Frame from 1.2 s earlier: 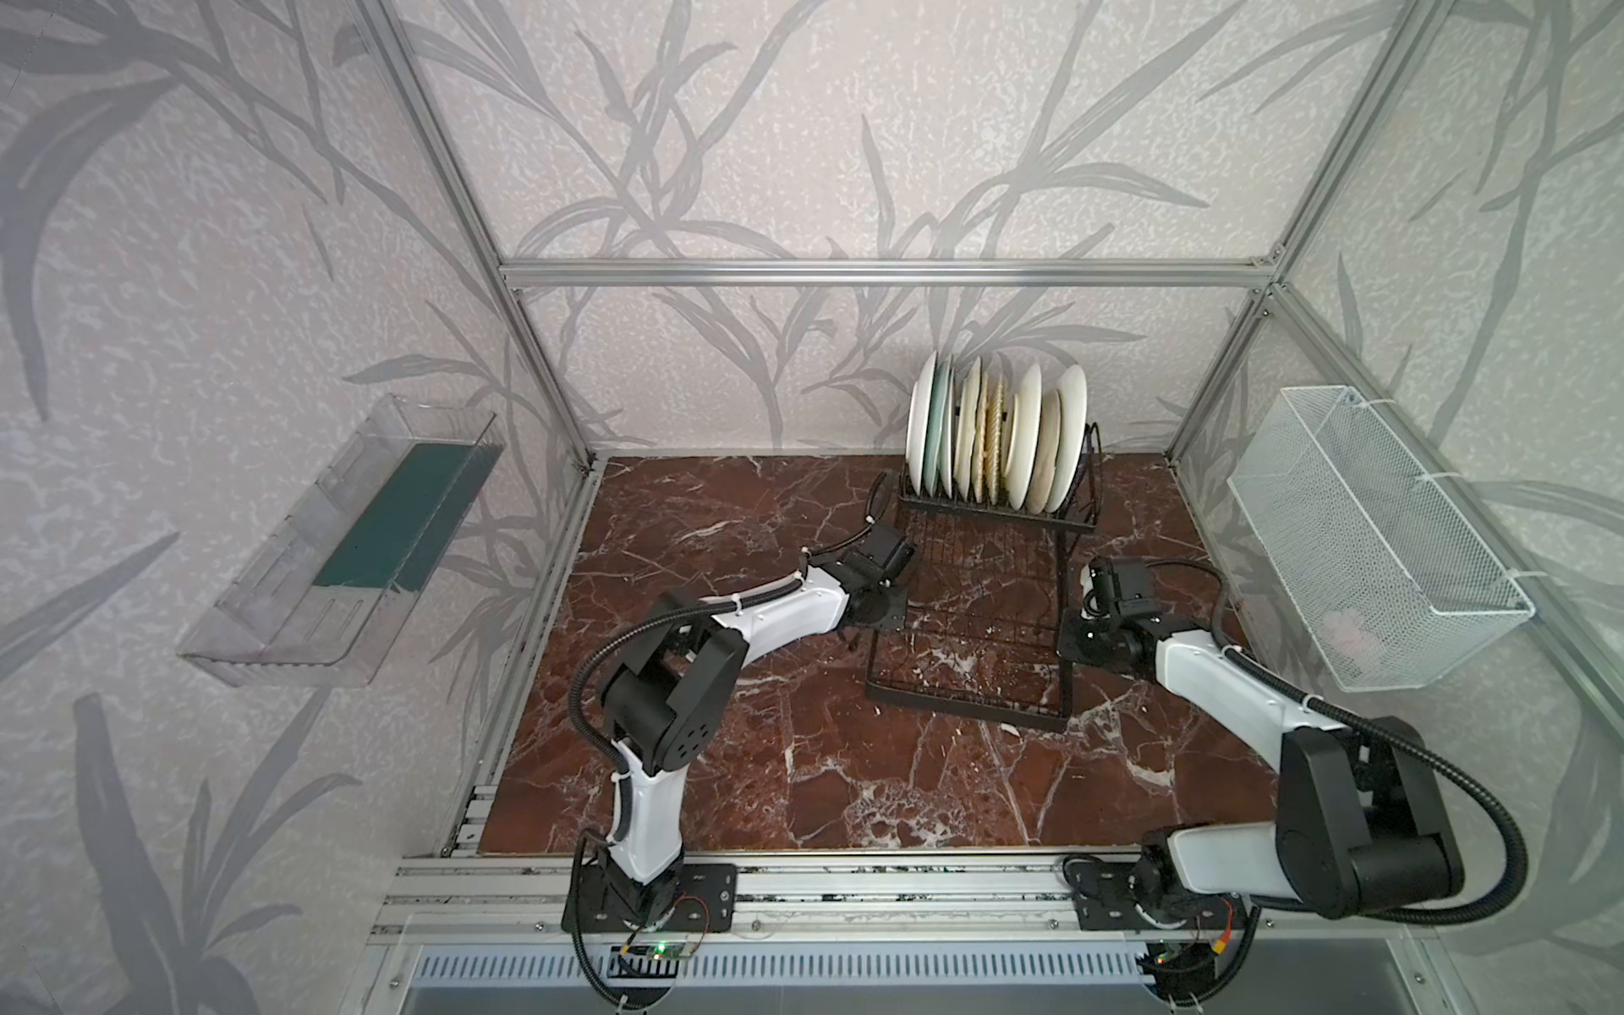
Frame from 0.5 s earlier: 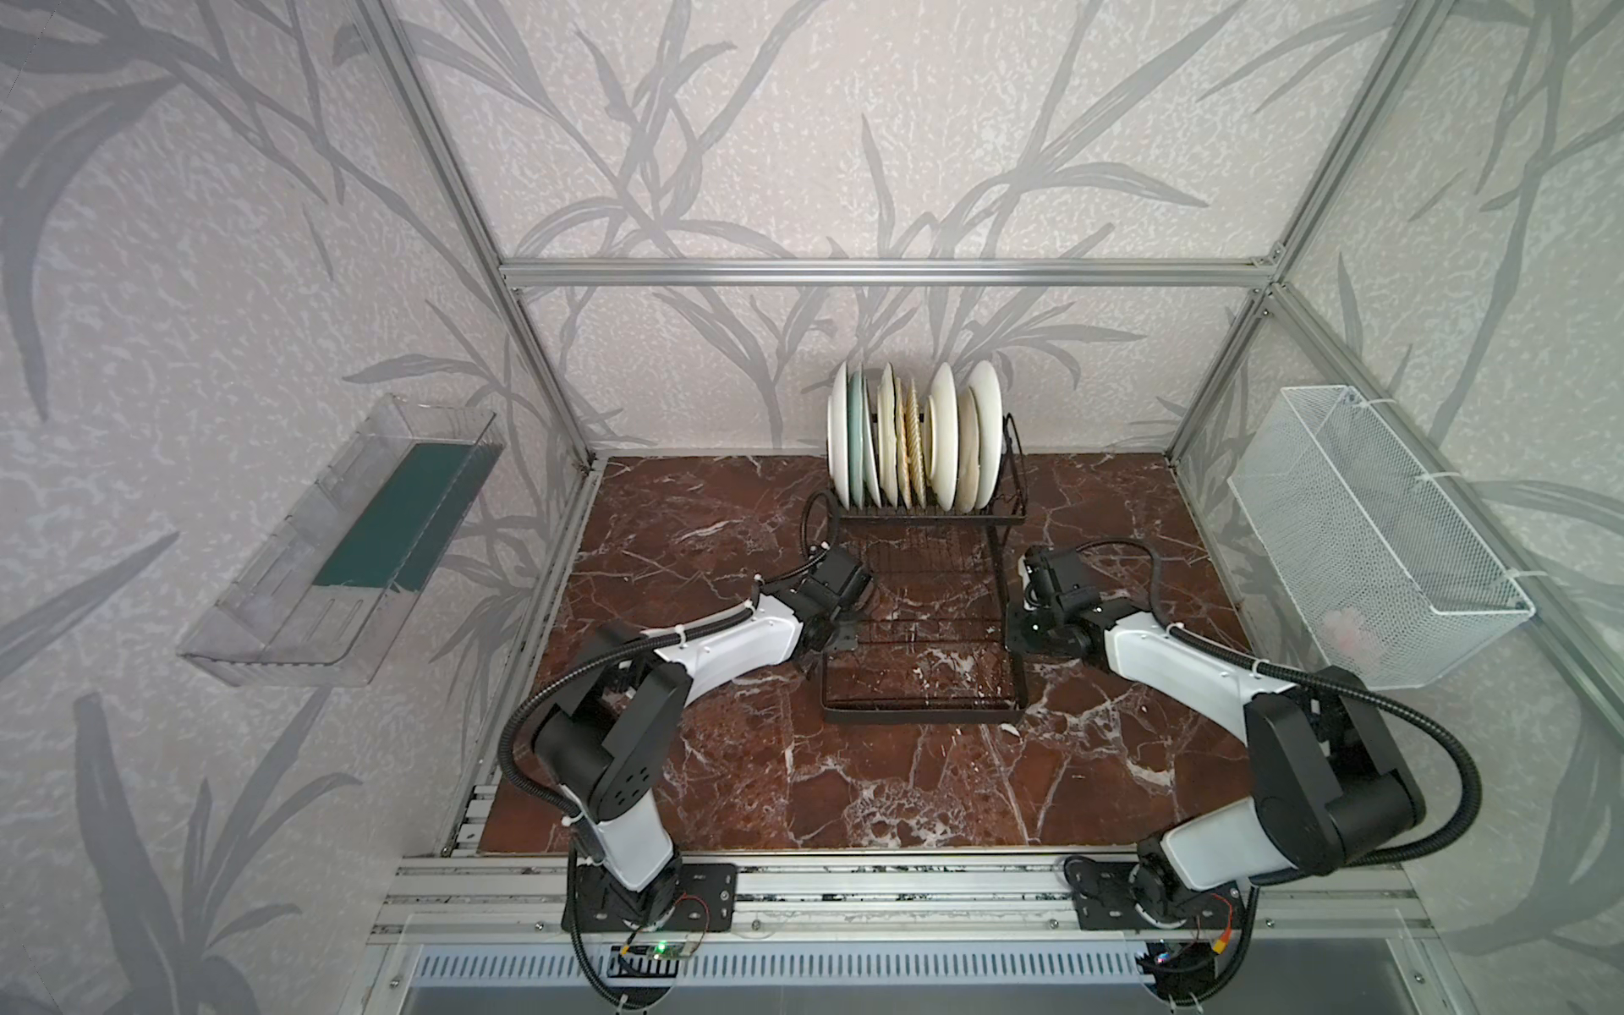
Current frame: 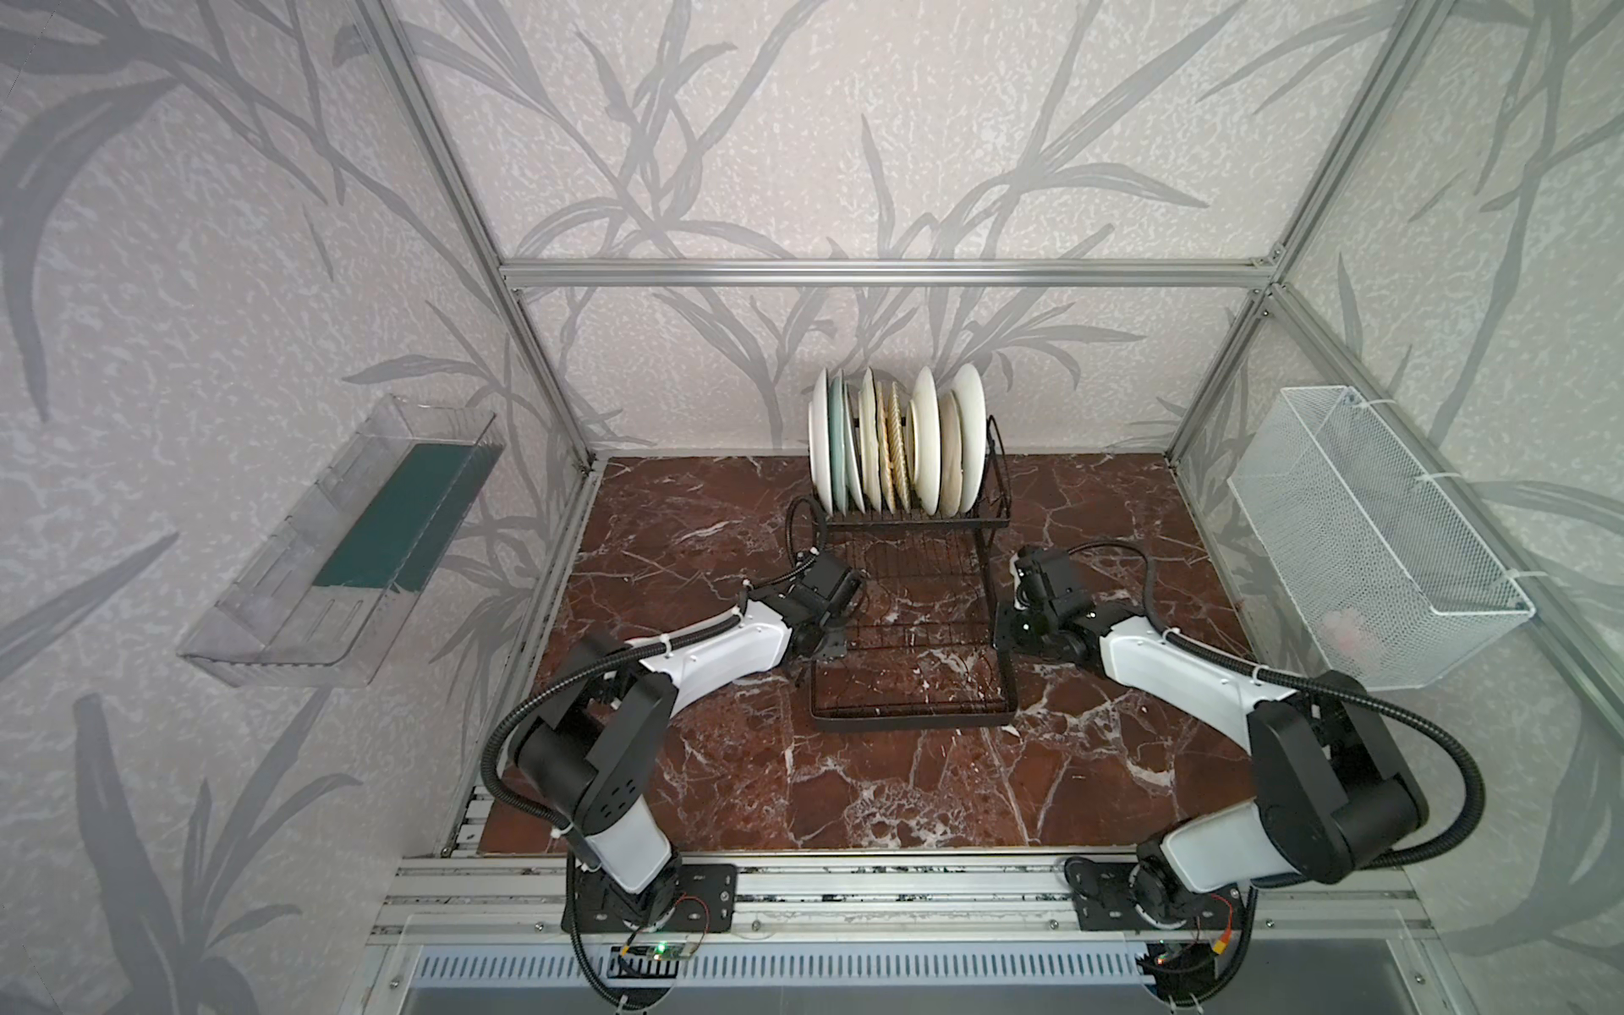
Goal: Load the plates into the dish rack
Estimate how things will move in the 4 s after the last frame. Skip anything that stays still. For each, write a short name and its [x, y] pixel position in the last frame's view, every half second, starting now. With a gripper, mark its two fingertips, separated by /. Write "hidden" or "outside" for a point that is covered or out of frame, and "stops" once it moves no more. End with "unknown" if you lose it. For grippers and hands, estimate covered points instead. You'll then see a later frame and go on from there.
robot's left gripper: [813, 635]/[814, 635] [787, 605]/[818, 599] [682, 544]/[747, 519] [602, 615]/[663, 583] [608, 629]/[668, 609] [613, 603]/[674, 585] stops
robot's right gripper: [987, 626]/[999, 628] [979, 588]/[1030, 598] [1078, 509]/[1142, 528] [1086, 582]/[1149, 592] [1064, 612]/[1123, 615] [1050, 589]/[1107, 586] [1039, 592]/[1094, 584] stops

